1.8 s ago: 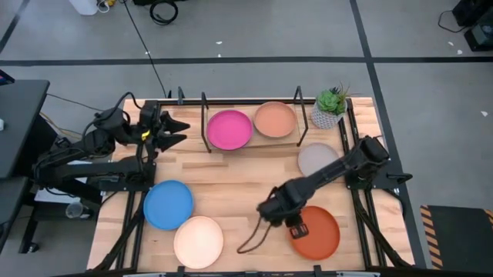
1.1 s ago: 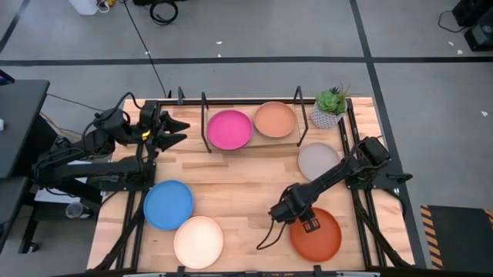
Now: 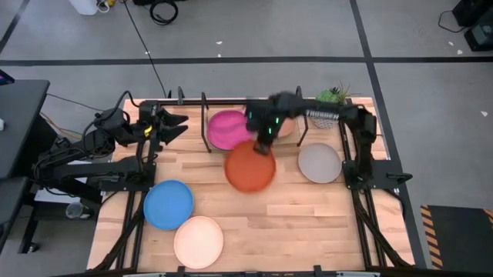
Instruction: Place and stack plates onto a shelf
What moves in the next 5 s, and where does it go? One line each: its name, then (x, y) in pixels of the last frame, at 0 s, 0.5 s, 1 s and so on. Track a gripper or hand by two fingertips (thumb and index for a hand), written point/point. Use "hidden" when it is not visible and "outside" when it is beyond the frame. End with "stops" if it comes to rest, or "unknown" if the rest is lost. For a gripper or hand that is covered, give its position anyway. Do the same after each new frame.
orange-red plate: (250, 166) (235, 136) (227, 120) (228, 126) (229, 130) (229, 130) (229, 130) (228, 128) (228, 126) stops
robot's right gripper: (261, 149)/(261, 148) (253, 103)/(253, 103) (244, 115)/(245, 115) (245, 115)/(247, 114) (248, 140)/(248, 137) (234, 159)/(233, 156) (234, 160)/(233, 157) (234, 149)/(234, 146) (273, 173)/(273, 171) (301, 181)/(302, 179) (313, 189)/(315, 181)

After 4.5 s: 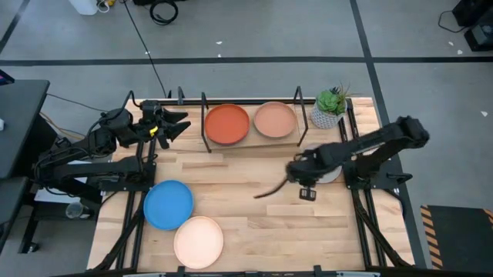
grey plate: (320, 163) (314, 165) (309, 166) (297, 164) (265, 142) (266, 120) (270, 120) (275, 120) stops
robot's left gripper: (188, 114)/(191, 122) (188, 114)/(191, 122) (188, 114)/(191, 123) (188, 115)/(191, 123) (188, 115)/(191, 122) (189, 115)/(191, 122) (189, 116)/(191, 123) (189, 117)/(191, 124) (189, 117)/(191, 124) (188, 114)/(191, 120) (190, 136)/(182, 142)
robot's right gripper: (301, 181)/(302, 179) (313, 189)/(315, 181) (311, 188)/(312, 182) (297, 190)/(297, 189) (269, 162)/(269, 161) (269, 142)/(269, 141) (275, 141)/(275, 139) (276, 136)/(277, 133) (273, 140)/(273, 136) (238, 150)/(238, 147) (226, 195)/(225, 191)

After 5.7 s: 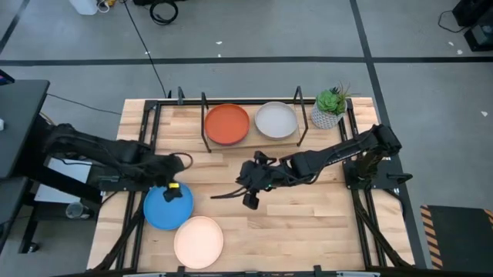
blue plate: (168, 205) (168, 205) (168, 205) (168, 205) (168, 206) (172, 206) (191, 192) (223, 155) (232, 130) (228, 120) (227, 121)
cream plate: (199, 242) (199, 242) (199, 242) (199, 242) (199, 243) (204, 247) (207, 250) stops
robot's left gripper: (177, 187)/(182, 196) (179, 186)/(186, 195) (174, 179)/(180, 189) (171, 172)/(174, 183) (171, 179)/(172, 186) (172, 184)/(172, 184) (183, 174)/(184, 174) (217, 136)/(217, 136) (226, 104)/(227, 104) (215, 97)/(215, 98) (216, 97)/(218, 102)
robot's right gripper: (236, 182)/(237, 180) (241, 173)/(241, 171) (240, 135)/(240, 133) (233, 129)/(233, 127) (234, 132)/(234, 130) (234, 133)/(234, 131) (235, 131)/(235, 129) (243, 115)/(244, 113) (271, 89)/(272, 88) (263, 108)/(263, 106) (262, 108)/(263, 107)

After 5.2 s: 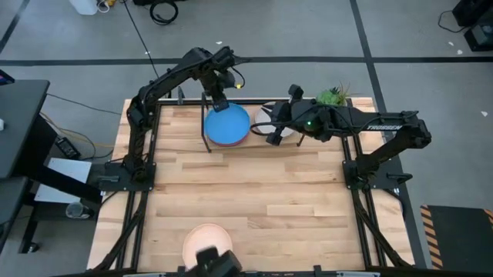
cream plate: (207, 250) (207, 250) (207, 250) (207, 250) (207, 250) (213, 245) (223, 235) (233, 225) (251, 171) (269, 113) (277, 113)
robot's left gripper: (220, 102)/(222, 106) (233, 147)/(232, 153) (222, 183)/(220, 189) (210, 220)/(212, 225) (204, 217)/(206, 225) (203, 217)/(205, 226) (205, 222)/(206, 226) (219, 207)/(219, 207) (243, 153)/(243, 153) (250, 105)/(250, 105) (260, 103)/(260, 103)
robot's right gripper: (262, 108)/(263, 106) (278, 94)/(279, 92) (296, 102)/(297, 101) (278, 133)/(279, 131) (271, 144)/(272, 142) (267, 154)/(267, 153) (267, 155)/(267, 153) (266, 156)/(267, 155) (276, 136)/(279, 127) (293, 114)/(297, 106) (294, 113)/(298, 104)

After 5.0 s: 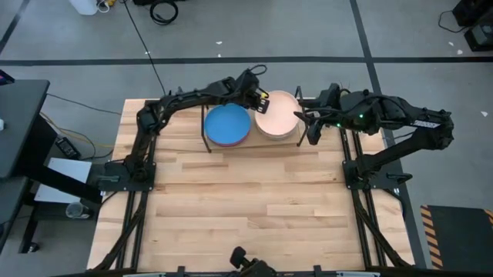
robot's left gripper: (260, 103)/(260, 104) (260, 104)/(266, 106) (265, 108)/(268, 113) (256, 137)/(257, 139) (223, 141)/(223, 141) (203, 142)/(203, 142) (194, 144)/(194, 144) (196, 149)/(196, 149) (198, 154)/(198, 155) stops
robot's right gripper: (294, 113)/(298, 104) (295, 112)/(299, 104) (305, 124)/(309, 118) (303, 140)/(305, 136) (316, 139)/(317, 136) (323, 140)/(323, 138) (320, 144)/(320, 143) (308, 150)/(308, 149) (307, 155)/(307, 152) stops

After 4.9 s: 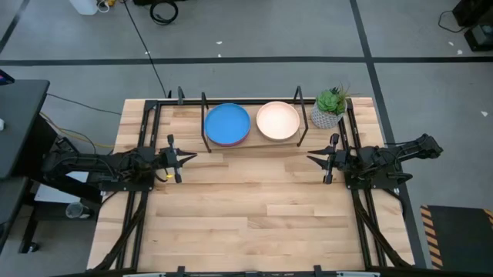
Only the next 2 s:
human hand: outside outside (5, 224)/(15, 215) outside (1, 219)/(3, 212)

